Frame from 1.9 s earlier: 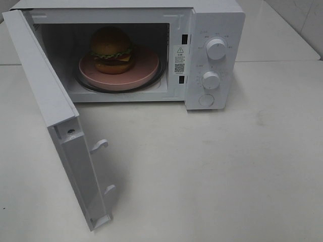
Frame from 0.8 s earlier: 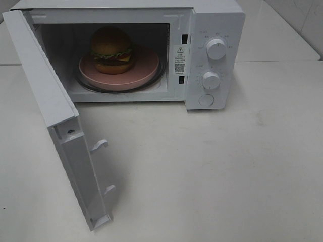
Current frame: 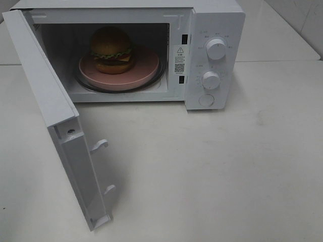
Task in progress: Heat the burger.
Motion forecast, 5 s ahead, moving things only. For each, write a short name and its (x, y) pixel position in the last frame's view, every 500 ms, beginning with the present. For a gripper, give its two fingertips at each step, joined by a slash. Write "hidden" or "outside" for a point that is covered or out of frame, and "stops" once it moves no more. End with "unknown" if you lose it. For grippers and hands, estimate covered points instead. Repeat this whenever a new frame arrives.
white microwave door: (57, 115) (57, 115) (57, 115) (57, 115) (60, 114) (76, 104) (97, 87) (105, 72) (106, 65) (107, 62) (107, 62)
left gripper: outside outside outside outside outside (51, 85)/(53, 89) (83, 71)/(85, 74) (105, 58)/(108, 60) (118, 53)/(121, 55) (128, 51)/(131, 53) (138, 65)/(142, 68)

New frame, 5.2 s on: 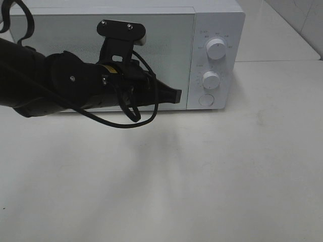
left gripper: (142, 75)/(146, 78) (163, 119)/(170, 137) (96, 117)/(101, 132) (8, 103)/(10, 111) outside outside outside outside outside outside outside

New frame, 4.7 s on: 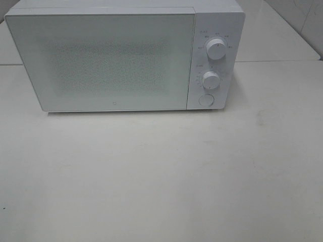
right gripper: outside outside outside outside outside outside (266, 61)/(310, 59) (253, 66)/(298, 64) (235, 74)/(280, 73) (213, 80)/(259, 80) (197, 85)/(243, 84)

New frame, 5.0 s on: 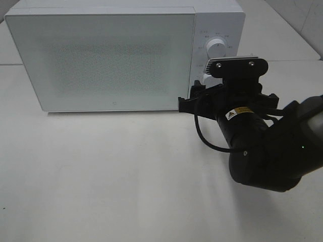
right gripper: (197, 85)/(243, 84) (193, 80)/(236, 80) (195, 80)/(231, 80) (198, 80)/(227, 80) (201, 80)/(222, 80) (203, 78)/(220, 81) (204, 76)/(219, 84) (206, 74)/(216, 86) (209, 73)/(213, 87) (212, 72)/(210, 88) (214, 72)/(208, 88)

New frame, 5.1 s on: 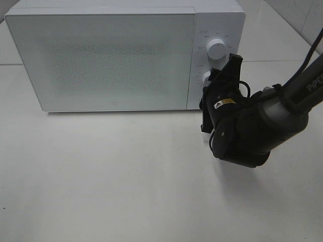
right gripper: (215, 72)/(207, 88) (213, 72)/(208, 88) (218, 67)/(212, 93) (218, 78)/(224, 110) (221, 98)/(242, 125) (233, 126)/(270, 132) (260, 133)/(300, 131) outside outside outside outside

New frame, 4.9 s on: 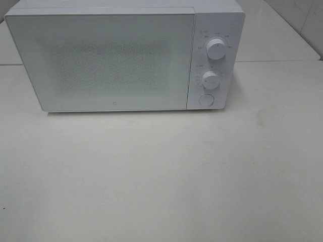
right gripper: outside outside outside outside outside (279, 65)/(299, 61) (267, 75)/(284, 72) (247, 92)/(259, 91) (226, 110)/(234, 110) (221, 117)/(226, 119) (227, 117)/(230, 120)

